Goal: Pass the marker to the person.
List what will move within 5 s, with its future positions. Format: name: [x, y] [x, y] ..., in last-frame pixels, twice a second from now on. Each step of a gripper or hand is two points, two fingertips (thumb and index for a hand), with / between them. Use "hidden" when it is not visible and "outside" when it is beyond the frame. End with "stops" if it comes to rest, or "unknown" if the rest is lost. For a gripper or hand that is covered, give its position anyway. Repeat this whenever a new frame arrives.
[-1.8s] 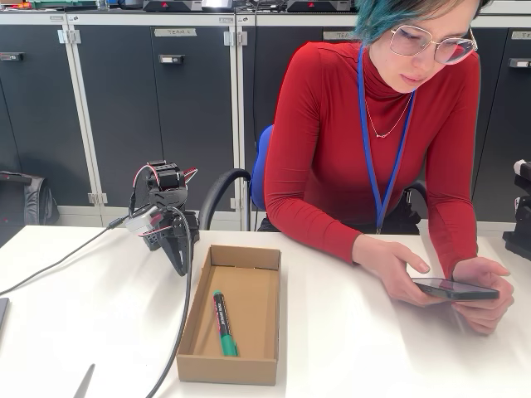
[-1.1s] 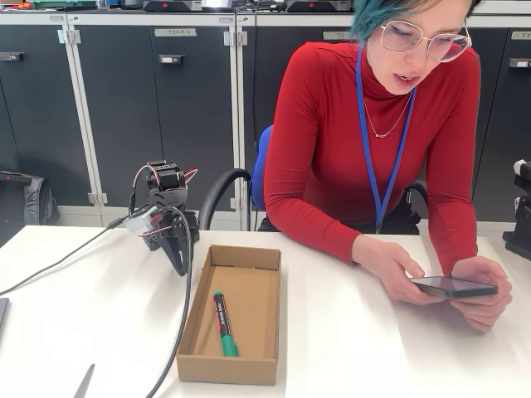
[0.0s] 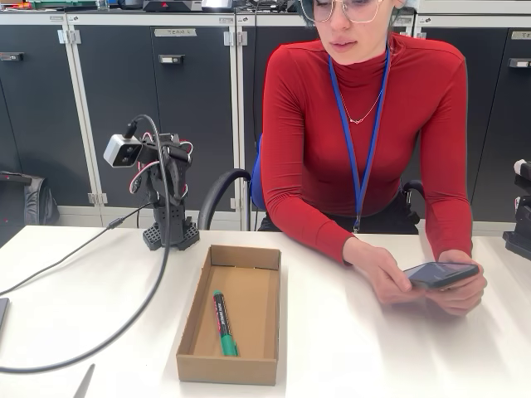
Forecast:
green marker: [224, 324] [224, 324] [224, 324] [224, 324] [224, 324] [224, 324] [224, 324] [224, 324] [226, 325] [223, 325] [227, 284]
black smartphone: [440, 274] [431, 251] [435, 243] [439, 238] [418, 193] [401, 169] [391, 158] [385, 156] [410, 193] [423, 200] [430, 205]
hand on the left: [409, 289]/[426, 288] [402, 261]/[420, 265] [409, 240]/[425, 256] [412, 247]/[427, 251] [395, 186]/[407, 205] [392, 163]/[397, 183] [383, 155]/[400, 165] [373, 149]/[398, 163] [394, 171]/[417, 211] [343, 204]/[388, 220] [320, 216]/[375, 223]
hand on the right: [475, 265]/[440, 287] [463, 245]/[425, 262] [471, 237]/[431, 255] [465, 227]/[431, 247] [431, 185]/[407, 202] [414, 158]/[395, 179] [405, 144]/[413, 153] [365, 19]/[356, 24] [434, 189]/[412, 205] [444, 194]/[416, 207] [450, 197]/[418, 210]
gripper: [181, 199]/[181, 198] [180, 124]/[180, 123] [238, 154]/[239, 153] [261, 214]/[262, 213] [228, 254]/[235, 252] [220, 276]/[243, 270] [211, 312]/[234, 306] [217, 322]/[240, 316] [225, 324]/[247, 318] [221, 326]/[228, 325] [231, 288]/[239, 286]

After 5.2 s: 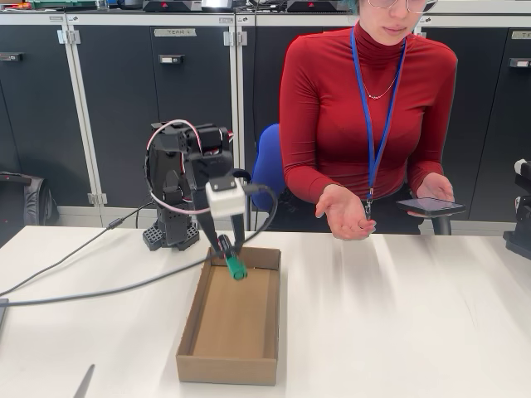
green marker: [231, 256] [243, 158] [300, 90] [310, 106] [321, 122] [333, 137] [345, 148] [350, 162] [345, 182] [294, 234] [264, 292]
black smartphone: [431, 206] [458, 232] stops
hand on the left: [318, 215]/[374, 223] [304, 211]/[361, 218] [300, 198]/[357, 205] [302, 184]/[359, 186] [305, 170]/[362, 167] [308, 160]/[364, 152] [309, 164]/[365, 156] [314, 171]/[365, 168] [332, 182]/[356, 190] [276, 223]/[291, 238] [294, 211]/[316, 222]
hand on the right: [451, 198]/[419, 211] [484, 220]/[452, 235] stops
gripper: [234, 257]/[241, 255] [249, 172]/[256, 168] [306, 106]/[309, 100] [336, 85]/[336, 79] [332, 125]/[333, 120] [326, 141]/[327, 136] [330, 138]/[336, 118] [330, 138]/[337, 114] [333, 137]/[341, 113] [336, 131]/[341, 113] [333, 137]/[340, 118]

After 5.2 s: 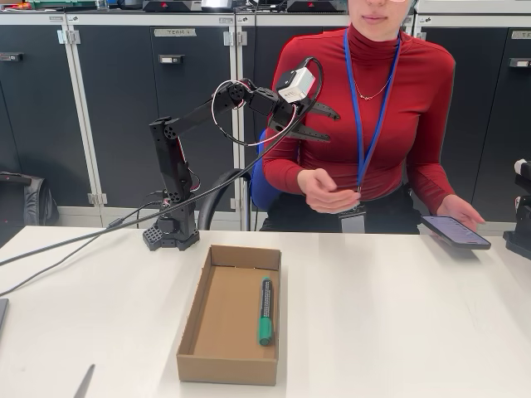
green marker: [265, 311] [269, 311] [269, 311] [269, 311] [269, 311] [269, 311] [269, 311] [269, 311] [269, 311] [258, 312] [205, 320]
black smartphone: [455, 232] [455, 232] [435, 229] [433, 230] [437, 232] [442, 233] [450, 236] [502, 278] stops
hand on the left: [334, 187]/[360, 195] [402, 201]/[408, 215] [411, 215]/[425, 239] [414, 220]/[431, 246] [415, 225]/[434, 248] [421, 227]/[436, 245] [436, 227]/[442, 244] [470, 245]/[480, 264] [379, 172]/[387, 177] [261, 274]/[248, 281] [212, 292]/[200, 295]
hand on the right: [484, 221]/[453, 236] [484, 220]/[453, 236] [461, 221]/[438, 234] [457, 223]/[436, 234] [458, 225]/[438, 235] [463, 227]/[444, 237] [471, 228]/[452, 238] [447, 178]/[437, 197] [405, 118]/[390, 129] [390, 191]/[383, 203] [384, 203]/[376, 213]

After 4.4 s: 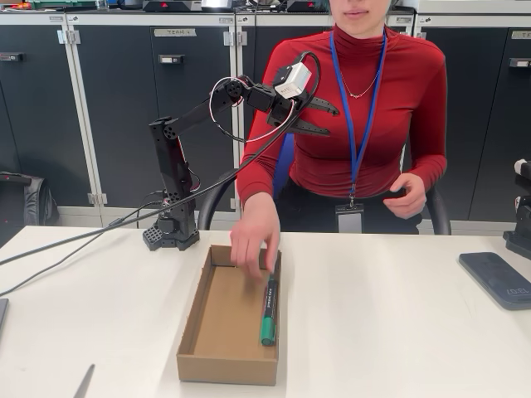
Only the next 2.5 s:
green marker: [269, 311] [216, 319] [163, 326] [119, 332] [117, 330] [120, 333]
hand on the left: [270, 270]/[258, 278] [222, 288]/[210, 292] [173, 306]/[161, 307] [183, 297]/[174, 298] [383, 208]/[380, 220] [387, 215]/[390, 229]
hand on the right: [392, 189]/[384, 201] [385, 200]/[377, 211] [379, 212]/[370, 220] [375, 220]/[365, 228] [382, 218]/[369, 229] [391, 224]/[377, 235]

